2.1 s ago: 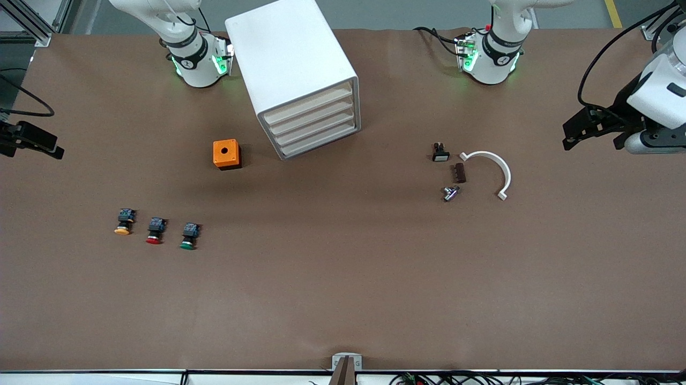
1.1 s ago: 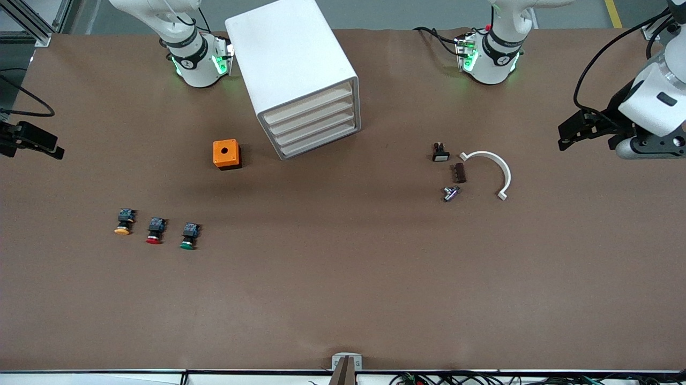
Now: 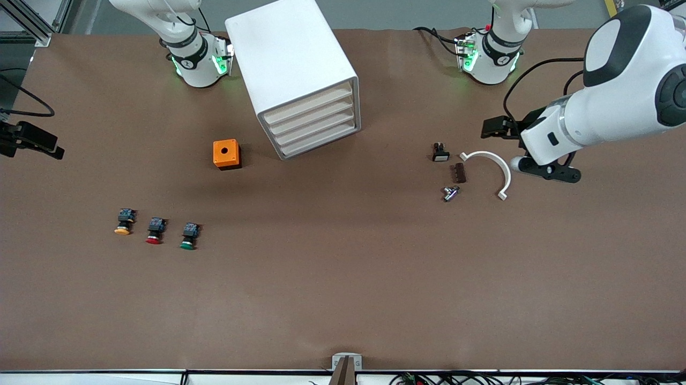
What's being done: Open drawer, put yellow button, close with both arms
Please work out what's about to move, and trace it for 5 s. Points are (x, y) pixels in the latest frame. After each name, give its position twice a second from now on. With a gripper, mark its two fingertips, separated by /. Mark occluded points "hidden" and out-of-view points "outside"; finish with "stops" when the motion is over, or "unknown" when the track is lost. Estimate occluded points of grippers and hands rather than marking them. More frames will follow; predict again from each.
robot's left gripper: (483, 135)/(518, 143) (442, 132)/(465, 147) (392, 120)/(407, 139) (354, 122)/(367, 139) (331, 116)/(342, 129) (322, 114)/(330, 124) (319, 109)/(324, 121) (308, 105)/(313, 116) (306, 106)/(309, 116) (299, 106)/(302, 113) (297, 106)/(299, 111)
robot's right gripper: (17, 153)/(61, 155) (19, 154)/(64, 155) (20, 161)/(65, 165) (39, 182)/(80, 186) (53, 201)/(88, 206) (80, 209)/(111, 213) (97, 217)/(125, 221) (104, 216)/(132, 219) (107, 214)/(134, 217) (117, 215)/(134, 216) (120, 216)/(132, 217)

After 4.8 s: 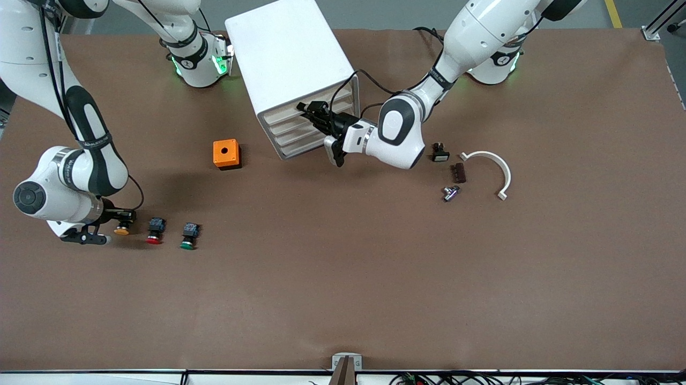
yellow push button: (124, 221) (122, 222) (116, 216) (137, 195) (173, 165) (226, 146) (280, 136) (305, 142) (317, 141) stops
white cabinet drawer: (292, 64) (292, 64) (298, 83) (309, 105) (320, 126) stops
robot's left gripper: (297, 106)/(299, 112) (296, 107)/(298, 110) (300, 120)/(301, 122) (315, 148)/(316, 150) (326, 165)/(330, 169) (353, 181)/(372, 186) (396, 200)/(423, 207) (420, 217)/(452, 217) (425, 222)/(457, 215) (397, 216)/(428, 208) (374, 207)/(404, 199)
robot's right gripper: (120, 215)/(132, 216) (118, 216)/(130, 217) (112, 209)/(125, 210) (125, 182)/(139, 185) (173, 150)/(187, 157) (233, 131)/(244, 142) (289, 123)/(299, 135) (310, 133)/(318, 144) (322, 128)/(330, 139) (322, 125)/(335, 141) (301, 118)/(321, 146)

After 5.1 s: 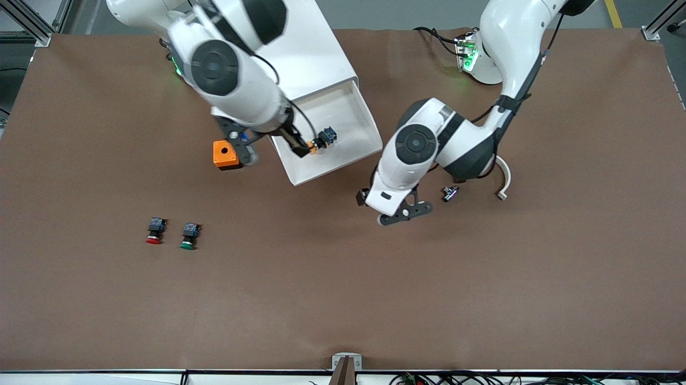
yellow push button: (323, 140) (323, 140) (317, 133) (310, 121) (304, 111) hidden hidden hidden hidden hidden hidden
white cabinet drawer: (322, 128) (322, 128) (317, 120) (310, 108) (301, 89) (295, 74) (292, 67) stops
robot's left gripper: (365, 202)/(396, 194) (344, 186)/(374, 177) (327, 170)/(356, 160) (317, 158)/(346, 148) (305, 141)/(333, 130) (298, 131)/(326, 120) (289, 125)/(317, 114) (290, 129)/(316, 117) (333, 181)/(363, 172) (384, 211)/(416, 205) (447, 232)/(481, 229)
robot's right gripper: (282, 115)/(301, 146) (201, 120)/(227, 148) (128, 144)/(160, 161) (74, 165)/(112, 172) (50, 174)/(90, 177) (32, 157)/(74, 159) (24, 153)/(68, 155) (17, 149)/(61, 151) stops

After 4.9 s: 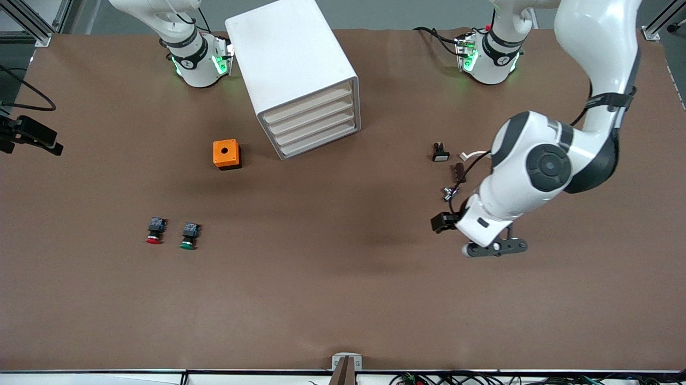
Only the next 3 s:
robot's left gripper: (437, 230)/(471, 227) (474, 228)/(510, 226) (533, 205)/(575, 204) (570, 157)/(616, 154) (578, 143)/(624, 142) stops

